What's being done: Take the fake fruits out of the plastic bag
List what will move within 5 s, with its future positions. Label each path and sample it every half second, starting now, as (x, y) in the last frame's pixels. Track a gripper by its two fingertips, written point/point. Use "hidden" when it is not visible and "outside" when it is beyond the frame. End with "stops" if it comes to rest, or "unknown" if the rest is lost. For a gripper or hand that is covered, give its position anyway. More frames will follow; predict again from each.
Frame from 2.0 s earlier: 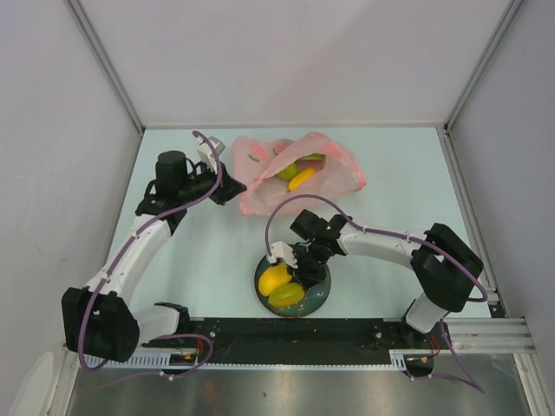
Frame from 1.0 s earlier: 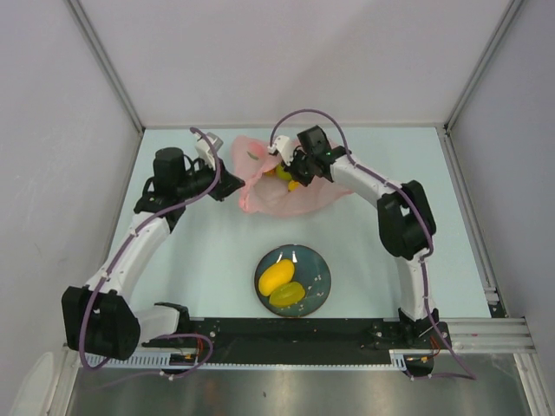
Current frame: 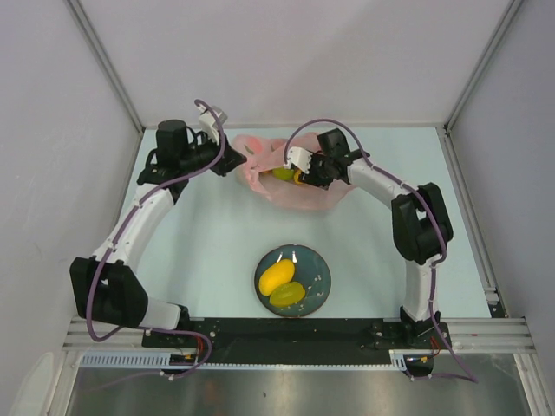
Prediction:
long yellow fruit: (305, 176) hidden (304, 177) (305, 169) (312, 219) (297, 250) (291, 254) (288, 255) (287, 262) stops
robot's left gripper: (246, 158)/(246, 158) (245, 158)/(245, 158) (245, 157)/(245, 157) (246, 156)/(246, 156) (252, 158)/(252, 158) (254, 159)/(254, 159) (252, 166)/(252, 166) stops
robot's right gripper: (313, 183)/(315, 171) (306, 182)/(304, 164) (305, 179)/(304, 169) (296, 165)/(301, 154) (306, 223)/(310, 215) (290, 253)/(293, 245) (283, 260)/(285, 251) (281, 260)/(282, 250) (278, 259)/(281, 245) (286, 195)/(291, 187) (290, 173)/(295, 169)

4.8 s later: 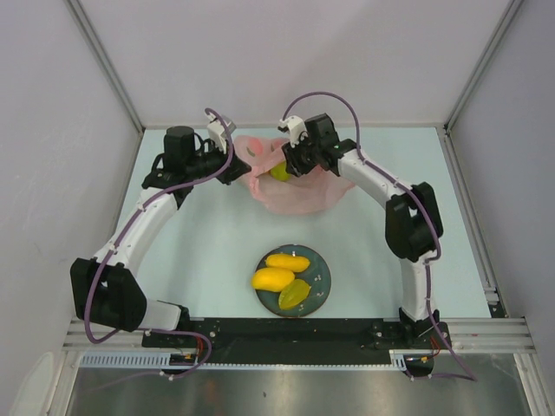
green pear: (281, 170) (280, 170) (281, 170) hidden hidden (304, 213) (317, 246) hidden (314, 263) stops
robot's right gripper: (288, 171)/(293, 166) (281, 171)/(297, 159) (275, 173)/(289, 161) (276, 175)/(288, 162) (280, 179)/(290, 164) (309, 228)/(310, 207) (319, 256)/(313, 235) (324, 270)/(312, 251) (320, 276)/(307, 258) (319, 274)/(304, 256) (323, 267)/(306, 246)

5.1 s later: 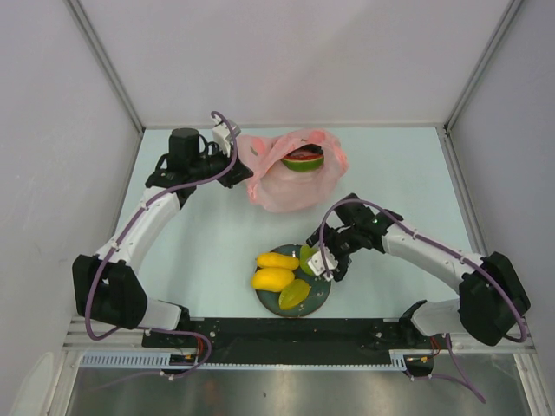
watermelon slice: (303, 161) (303, 161) (303, 161) (303, 161) (302, 161) (301, 161) (300, 162) (300, 163) (292, 168) (286, 171) (302, 235)
robot's left gripper: (253, 173)/(253, 173) (254, 172)/(254, 172) (254, 172)/(254, 172) (253, 168)/(253, 168) (253, 161)/(253, 161) stops
robot's right gripper: (323, 265)/(307, 244) (323, 263)/(315, 250) (323, 250)/(318, 237) (289, 183)/(292, 175) (316, 200)/(318, 195) (298, 191)/(299, 186) (302, 171)/(305, 156) (302, 169)/(303, 164) (294, 174)/(295, 169) (289, 179)/(291, 173) (311, 248)/(309, 241)

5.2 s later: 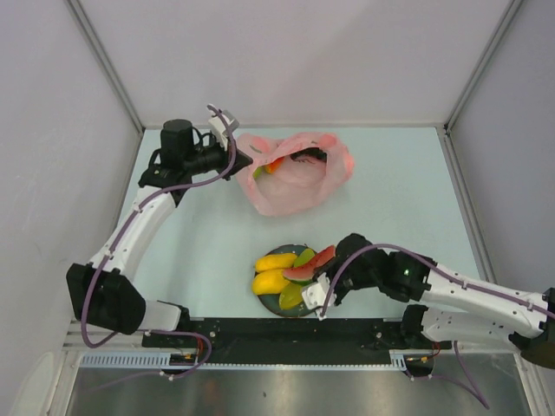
pink plastic bag: (293, 173) (303, 176) (304, 177) (304, 177) (304, 178) (304, 179) (304, 179) (304, 179) (304, 179) (305, 179) (299, 182)
watermelon slice: (310, 265) (316, 284) (314, 297) (309, 299) (305, 299) (300, 299) stops
red-orange mango: (272, 165) (273, 169) (272, 172) (272, 173) (272, 175) stops
robot's left gripper: (253, 160)/(253, 160) (250, 167)/(250, 167) (251, 174)/(251, 174) (252, 176)/(252, 176) (253, 179)/(253, 179) (253, 179)/(253, 179) (253, 180)/(253, 180) (254, 181)/(254, 181) (254, 182)/(254, 182) (254, 182)/(254, 182) (255, 168)/(255, 168)
robot's right gripper: (317, 278)/(314, 272) (327, 303)/(323, 298) (322, 309)/(318, 304) (319, 311)/(315, 306) (315, 313)/(312, 308) (305, 306)/(304, 299) (303, 311)/(302, 304) (304, 311)/(303, 305) (303, 315)/(298, 299) (285, 277)/(285, 254) (303, 199)/(309, 192)

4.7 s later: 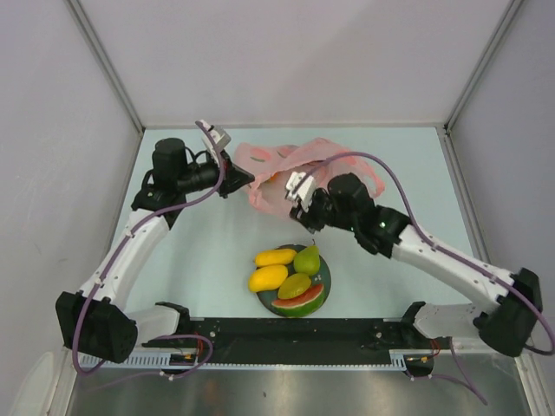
pink plastic bag: (305, 179) (296, 184) (286, 186) (283, 186) (284, 185) (286, 180) (290, 178) (296, 188) stops
red-orange mango: (271, 176) (270, 179) (269, 181) (273, 180) (282, 183) (277, 224) (272, 272) (274, 290) (275, 294) stops
dark grape bunch: hidden hidden hidden hidden hidden hidden (295, 163) (304, 168) stops
robot's left gripper: (254, 177)/(254, 177) (253, 179)/(253, 179) (242, 200)/(242, 200) (241, 201)/(241, 201) (241, 199)/(241, 199) (243, 189)/(243, 189) (243, 186)/(243, 186) (241, 201)/(241, 201) stops
robot's right gripper: (290, 217)/(296, 204) (289, 187)/(299, 179) (265, 171)/(287, 167) (264, 180)/(285, 180) (277, 186)/(288, 184) (287, 208)/(296, 198) (283, 288)/(278, 272) (282, 297)/(277, 281) (280, 301)/(278, 285) stops

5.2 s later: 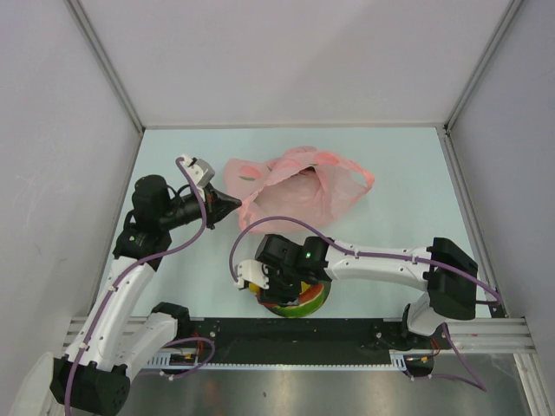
pink plastic bag: (297, 189) (297, 189) (294, 192) (291, 195) (274, 197) (257, 200) (252, 205) (249, 205) (256, 196) stops
green apple: hidden hidden hidden hidden (242, 203) (233, 205) (229, 206) (232, 201) (253, 194) (296, 235) (328, 257)
dark grape bunch: (305, 169) (305, 169) hidden hidden hidden hidden hidden hidden (251, 178) (255, 180) (255, 181)
robot's left gripper: (240, 201)/(240, 201) (241, 202)/(241, 202) (242, 202)/(242, 202) (241, 202)/(241, 202) (224, 200)/(224, 200) (211, 212)/(211, 212) (220, 222)/(220, 222) (219, 224)/(219, 224) (222, 211)/(222, 211) (227, 196)/(227, 196) (224, 195)/(224, 195)
robot's right gripper: (282, 304)/(280, 287) (282, 308)/(280, 287) (290, 309)/(287, 281) (289, 203)/(296, 194) (261, 190)/(271, 183) (236, 203)/(252, 196) (217, 211)/(236, 206) (216, 209)/(229, 205) (250, 203)/(259, 191) (305, 242)/(310, 221) (335, 277)/(338, 256)

